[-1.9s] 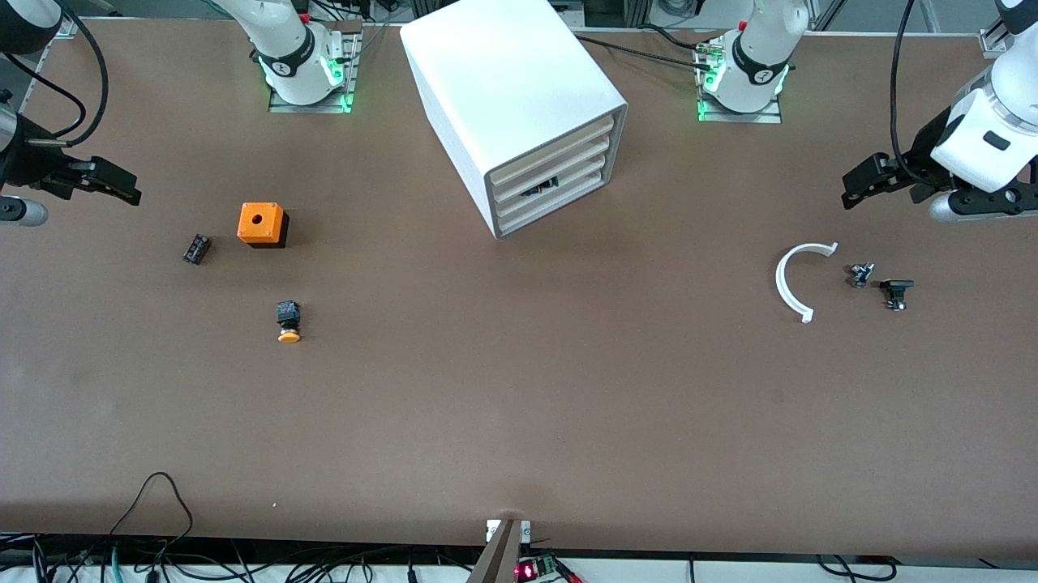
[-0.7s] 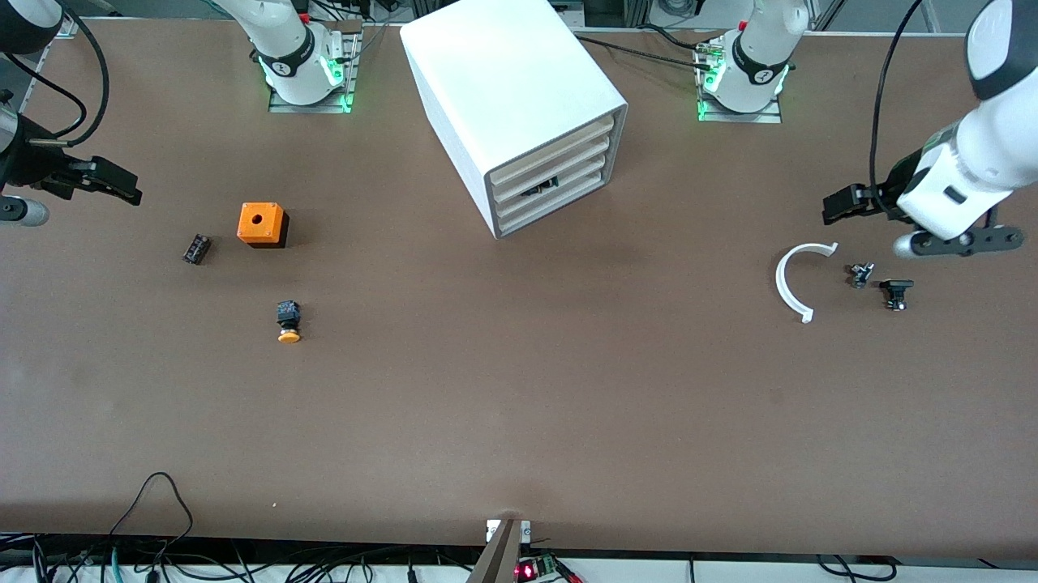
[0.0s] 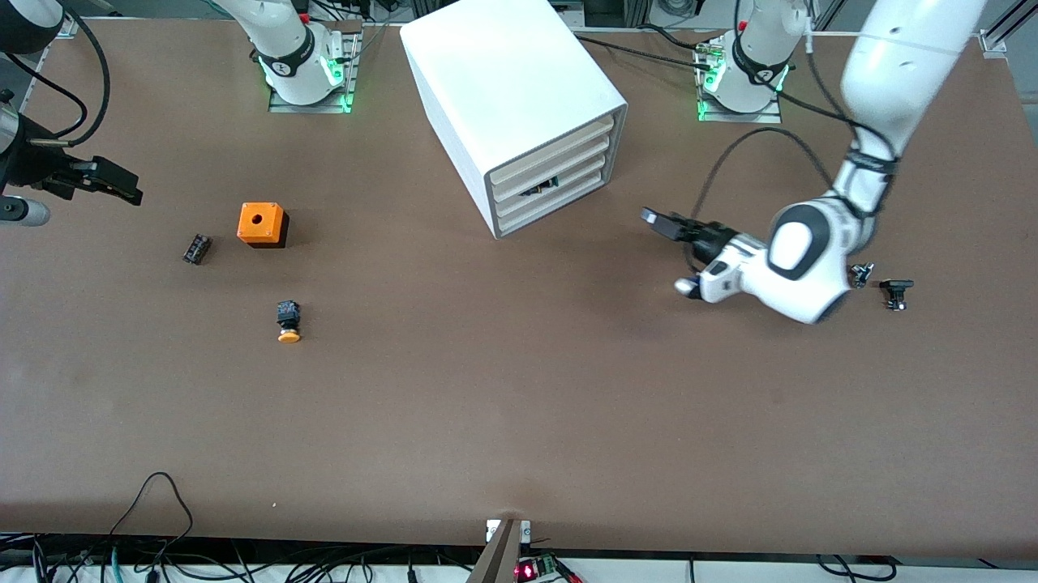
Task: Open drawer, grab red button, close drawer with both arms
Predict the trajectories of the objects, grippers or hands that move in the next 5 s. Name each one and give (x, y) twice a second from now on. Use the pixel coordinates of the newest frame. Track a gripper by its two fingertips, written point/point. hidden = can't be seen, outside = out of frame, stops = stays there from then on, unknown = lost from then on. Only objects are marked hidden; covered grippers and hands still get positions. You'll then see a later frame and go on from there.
white drawer: (534, 118) (534, 118) (534, 118) (563, 175) (572, 197) stops
robot's left gripper: (646, 212)/(671, 216) (567, 166)/(590, 178) (561, 159)/(576, 169) (595, 200)/(601, 204) (630, 240)/(648, 252) (815, 231)/(860, 256) (864, 175)/(930, 184) (857, 181)/(924, 188) stops
robot's right gripper: (77, 196)/(140, 201) (77, 196)/(139, 201) (77, 196)/(139, 201) (120, 204)/(182, 203) (232, 257)/(291, 244) (357, 277)/(409, 252) (499, 242)/(539, 203) (539, 242)/(561, 196) (544, 239)/(552, 192) (552, 241)/(555, 196) (558, 241)/(558, 199)

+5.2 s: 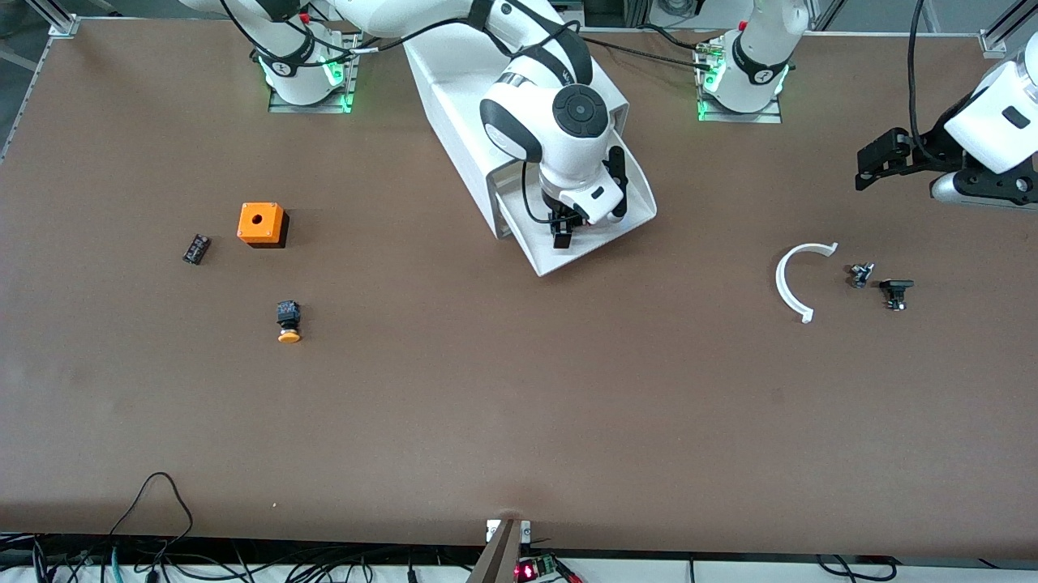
white drawer: (573, 199) (573, 199) (573, 199) (573, 199) (573, 199) (569, 192) (556, 165) (543, 137) (534, 118) stops
red push button: (569, 219) (569, 219) (572, 219) (550, 238) (459, 290) (386, 328) (368, 326) (350, 324) (337, 322) stops
robot's left gripper: (859, 185)/(926, 192) (858, 185)/(926, 192) (857, 184)/(925, 191) (849, 189)/(915, 197) (700, 271)/(752, 267) (619, 275)/(661, 265) (590, 239)/(630, 230) (555, 191)/(595, 180) (651, 262)/(696, 251) (807, 221)/(869, 229) (839, 185)/(905, 197)
robot's right gripper: (558, 241)/(558, 200) (557, 235)/(557, 212) (559, 235)/(559, 216) (543, 249)/(550, 228) (403, 327)/(422, 310) (354, 318)/(376, 312) (313, 320)/(333, 318) (321, 313)/(344, 313) (265, 302)/(315, 308) (181, 286)/(240, 298) (95, 240)/(161, 248)

